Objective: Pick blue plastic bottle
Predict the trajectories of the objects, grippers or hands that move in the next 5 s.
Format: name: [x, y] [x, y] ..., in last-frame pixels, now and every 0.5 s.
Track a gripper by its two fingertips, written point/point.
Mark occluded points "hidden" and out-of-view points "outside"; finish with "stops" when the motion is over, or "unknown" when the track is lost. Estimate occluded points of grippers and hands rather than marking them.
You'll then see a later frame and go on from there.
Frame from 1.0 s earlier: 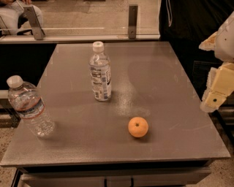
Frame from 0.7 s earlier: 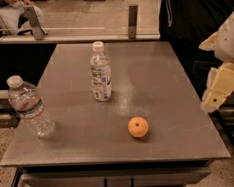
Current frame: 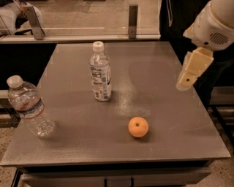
robot gripper: [181, 88]/[184, 35] [160, 68]/[170, 21] [144, 61]/[157, 19] [134, 60]/[146, 22] [130, 59]/[143, 21] [121, 62]/[132, 24] [113, 64]/[122, 26] [112, 69]/[120, 31] [110, 77]/[118, 39] [102, 85]/[109, 45] [97, 84]/[103, 50]

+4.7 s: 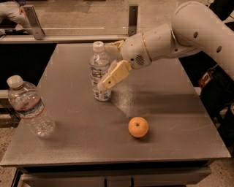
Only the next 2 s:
clear plastic bottle with blue and white label: [101, 72] [100, 72] [100, 73] [97, 64] [96, 40]
robot gripper: [100, 88]/[105, 47] [96, 82]/[102, 51] [92, 76]/[99, 56] [89, 67]/[96, 47] [87, 44]/[94, 22]

